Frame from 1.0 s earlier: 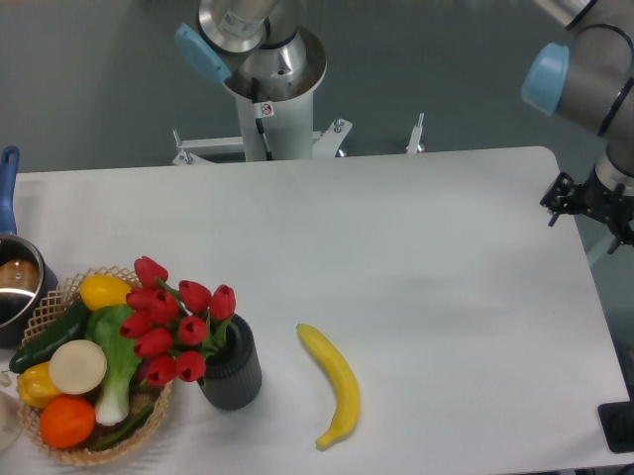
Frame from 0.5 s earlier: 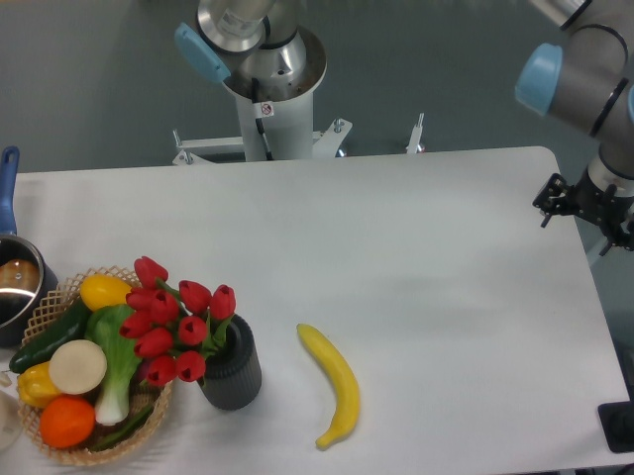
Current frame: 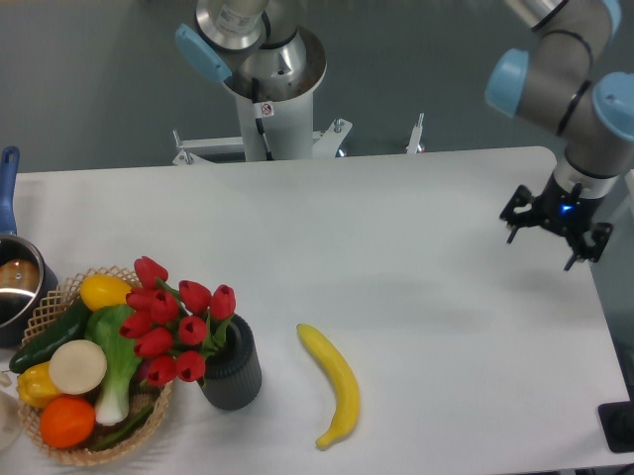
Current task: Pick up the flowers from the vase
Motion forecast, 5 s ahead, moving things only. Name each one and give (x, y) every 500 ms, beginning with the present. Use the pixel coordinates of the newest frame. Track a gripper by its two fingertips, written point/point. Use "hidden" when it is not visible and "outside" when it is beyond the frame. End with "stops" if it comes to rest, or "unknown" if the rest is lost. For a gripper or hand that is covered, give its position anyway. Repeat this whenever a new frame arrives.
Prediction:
red tulip bouquet: (180, 325) (180, 325) (180, 325) (180, 325) (180, 325) (180, 325) (175, 326) (173, 324) (170, 322) (168, 314) (165, 299)
gripper: (565, 263)/(512, 239) (529, 267)/(477, 246) (489, 256)/(435, 237) (393, 282)/(338, 254) (294, 317)/(247, 276) (257, 354)/(214, 306) (228, 359)/(199, 325) (207, 330)/(207, 330) (200, 313)/(200, 313) (197, 300)/(197, 300) (191, 288)/(191, 288)

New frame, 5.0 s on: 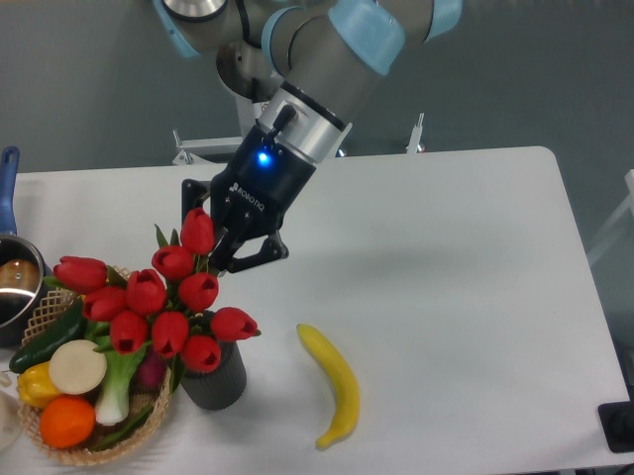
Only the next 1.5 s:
red tulip bouquet: (165, 299) (223, 260) (353, 230) (447, 251)
gripper: (191, 288)/(191, 288) (227, 251)/(227, 251) (378, 227)/(378, 227) (477, 234)/(477, 234)

